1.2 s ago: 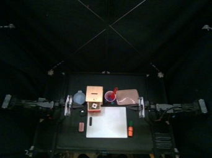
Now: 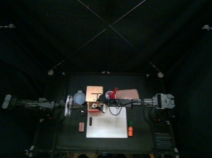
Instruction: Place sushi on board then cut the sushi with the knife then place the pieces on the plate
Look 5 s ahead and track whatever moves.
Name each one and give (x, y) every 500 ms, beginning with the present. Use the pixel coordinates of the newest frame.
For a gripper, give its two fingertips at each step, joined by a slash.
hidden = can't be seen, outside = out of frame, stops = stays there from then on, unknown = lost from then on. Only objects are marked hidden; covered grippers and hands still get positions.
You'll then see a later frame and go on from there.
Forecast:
right gripper: (92, 104)/(91, 109) (92, 104)/(91, 109) (93, 103)/(92, 109) (95, 103)/(93, 109) (95, 104)/(93, 109) (96, 104)/(93, 109) (96, 104)/(94, 108) (95, 104)/(94, 108) (95, 104)/(94, 107) (95, 103)/(94, 107) (101, 113)/(100, 116)

